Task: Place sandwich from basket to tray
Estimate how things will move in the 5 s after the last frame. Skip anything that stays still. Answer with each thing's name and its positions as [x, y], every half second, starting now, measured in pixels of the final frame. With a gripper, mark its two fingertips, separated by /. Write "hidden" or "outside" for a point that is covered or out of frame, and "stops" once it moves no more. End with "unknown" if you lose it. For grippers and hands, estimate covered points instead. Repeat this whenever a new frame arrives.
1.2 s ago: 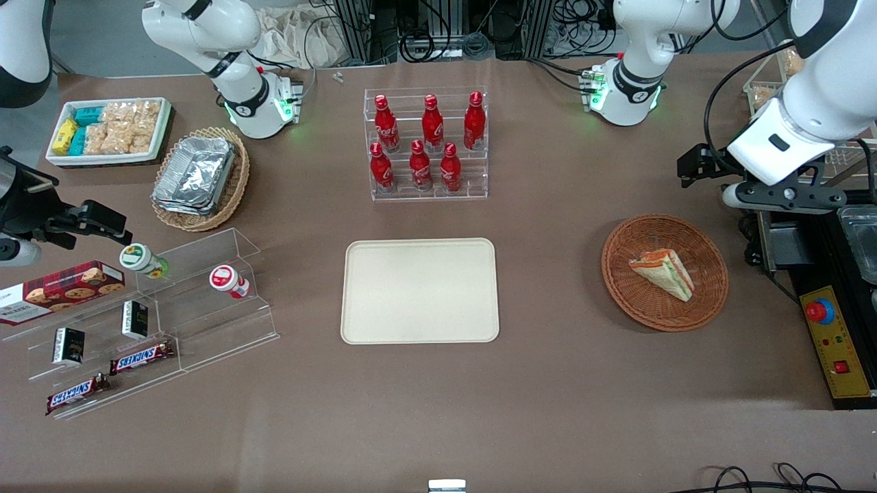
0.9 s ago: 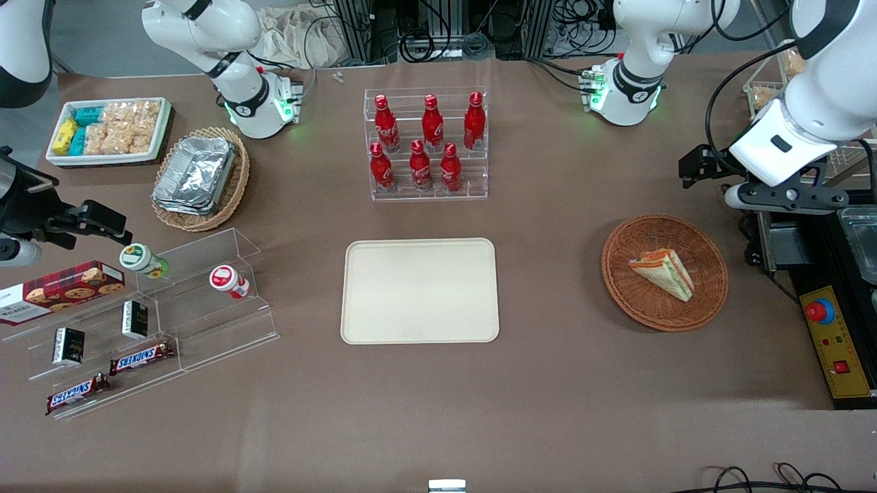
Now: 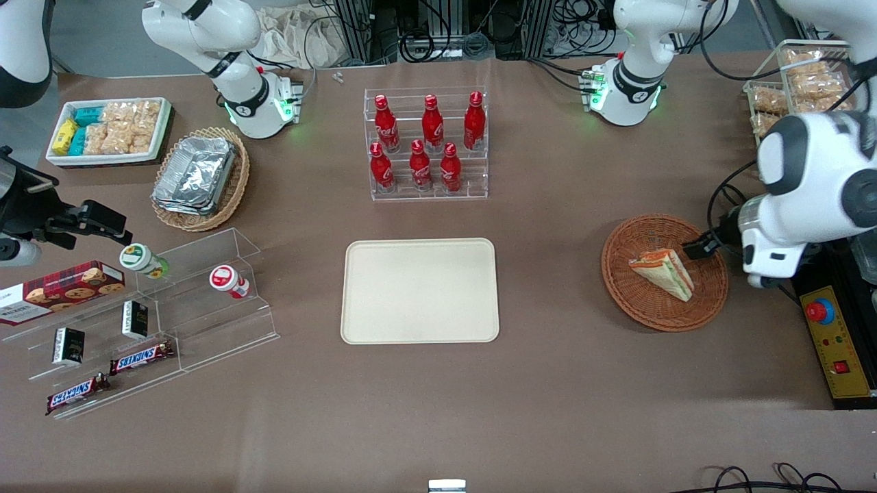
triangular sandwich: [663, 273] [663, 273] [663, 273] [663, 273] [663, 273] [627, 269] [567, 263] [507, 258] [480, 270] stops
gripper: [688, 249]/[720, 224] [661, 264]/[684, 237] [665, 259]/[689, 231] [671, 264]/[695, 235] [654, 279]/[675, 253] [667, 266]/[676, 255] [627, 227]/[634, 224] [502, 225]/[510, 225] [475, 253]/[482, 254] [460, 264]/[485, 267] [506, 253]/[553, 251]

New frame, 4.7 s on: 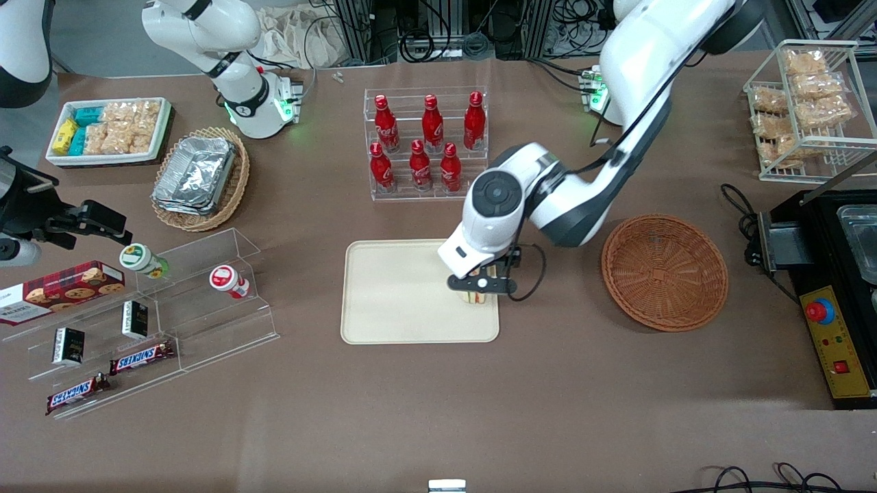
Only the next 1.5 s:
gripper: [462, 266]/[499, 269] [533, 245]/[583, 242] [630, 186]/[687, 184] [692, 162]/[751, 161]

